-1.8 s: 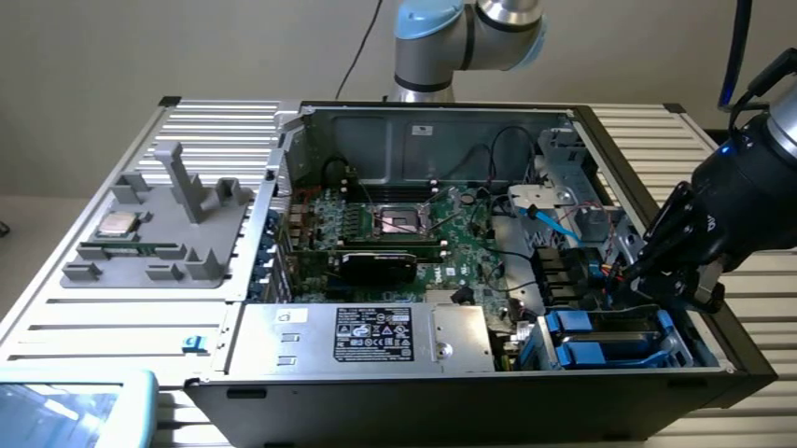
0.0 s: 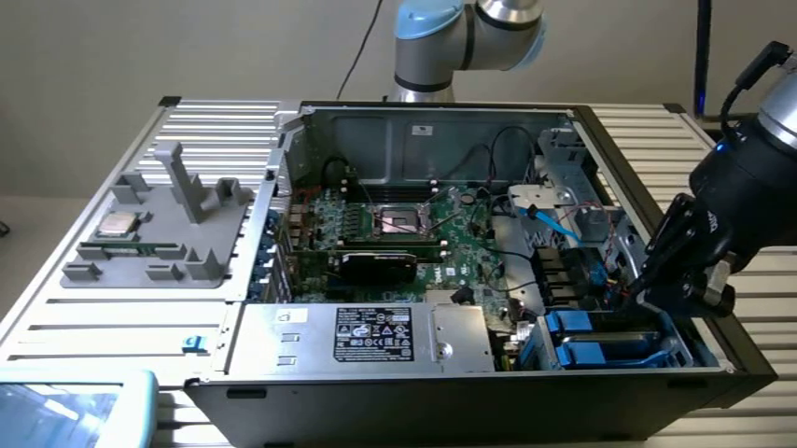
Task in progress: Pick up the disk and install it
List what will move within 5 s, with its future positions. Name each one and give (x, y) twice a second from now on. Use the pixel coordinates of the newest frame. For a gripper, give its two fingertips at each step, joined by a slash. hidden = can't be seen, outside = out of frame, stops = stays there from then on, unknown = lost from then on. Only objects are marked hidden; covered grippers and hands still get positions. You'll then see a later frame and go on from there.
gripper: (630, 313)/(630, 309) (632, 324)/(632, 319) (632, 325)/(632, 321) (633, 311)/(633, 308) (642, 323)/(641, 319) (649, 332)/(648, 328) (648, 331)/(648, 328) (648, 331)/(647, 328) (649, 333)/(648, 329) (651, 340)/(648, 328) (652, 341)/(649, 327)

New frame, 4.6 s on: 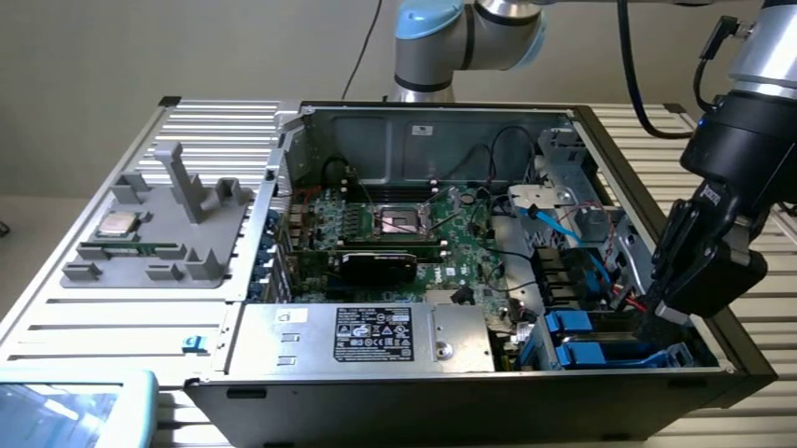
red and black power cable: (629, 300) (630, 298) (632, 298) (635, 300) (638, 302) (640, 304) (636, 292) (633, 281) (637, 279) (643, 278) (649, 276)
gripper: (651, 341)/(649, 327) (652, 341)/(649, 326) (658, 345)/(653, 326) (673, 356)/(666, 337) (683, 357)/(675, 340) (675, 348)/(669, 330) (662, 336)/(658, 317) (657, 327)/(654, 307) (664, 323)/(660, 303) (677, 324)/(671, 302) (688, 317)/(681, 295)

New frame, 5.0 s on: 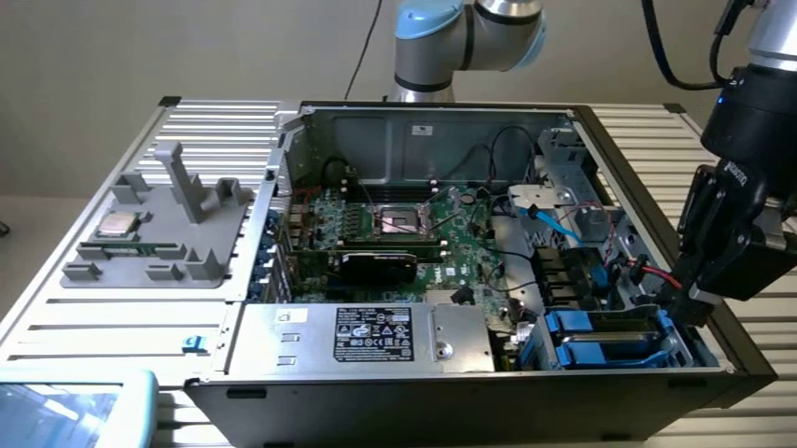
gripper: (688, 317)/(681, 295) (699, 307)/(692, 284) (710, 299)/(701, 277) (719, 307)/(709, 285) (713, 306)/(703, 284) (714, 311)/(704, 289) (726, 323)/(713, 302) (720, 323)/(707, 301) (705, 314)/(694, 292) (697, 309)/(687, 286) (697, 309)/(687, 286)

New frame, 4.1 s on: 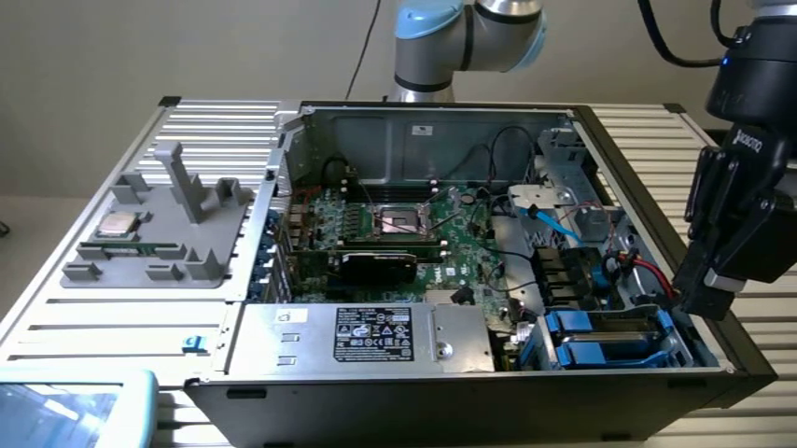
gripper: (701, 311)/(691, 289) (697, 309)/(687, 286) (697, 309)/(687, 286) (697, 309)/(687, 286) (703, 309)/(691, 286) (714, 310)/(697, 286) (717, 310)/(698, 285) (724, 313)/(702, 288) (732, 330)/(708, 303) (731, 335)/(706, 307) (734, 336)/(705, 309)

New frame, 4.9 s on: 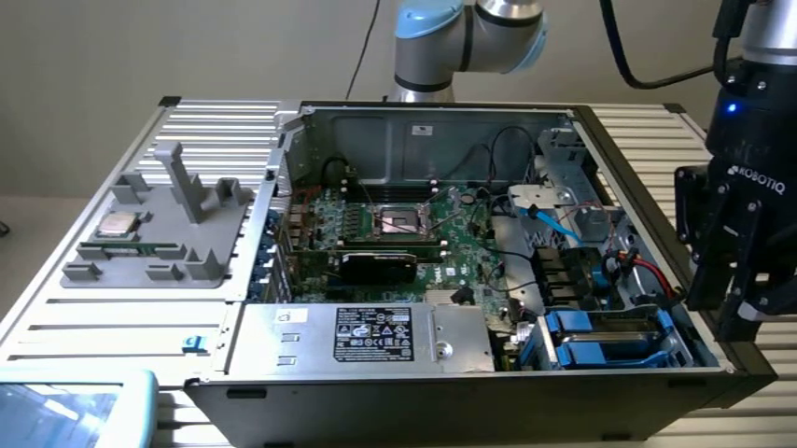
gripper: (733, 336)/(705, 308) (737, 336)/(706, 309) (738, 335)/(706, 308) (724, 322)/(694, 295) (707, 310)/(680, 283) (698, 313)/(671, 286) (702, 332)/(674, 302) (699, 337)/(671, 307) (685, 323)/(658, 293) (675, 321)/(650, 292) (668, 323)/(643, 293)

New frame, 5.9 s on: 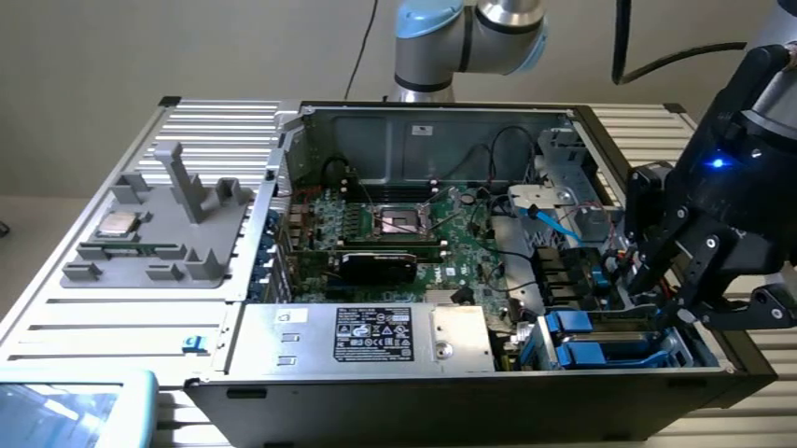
gripper: (666, 320)/(641, 290) (662, 313)/(639, 282) (673, 326)/(649, 293) (687, 341)/(662, 307) (688, 342)/(663, 307) (691, 339)/(665, 305) stops

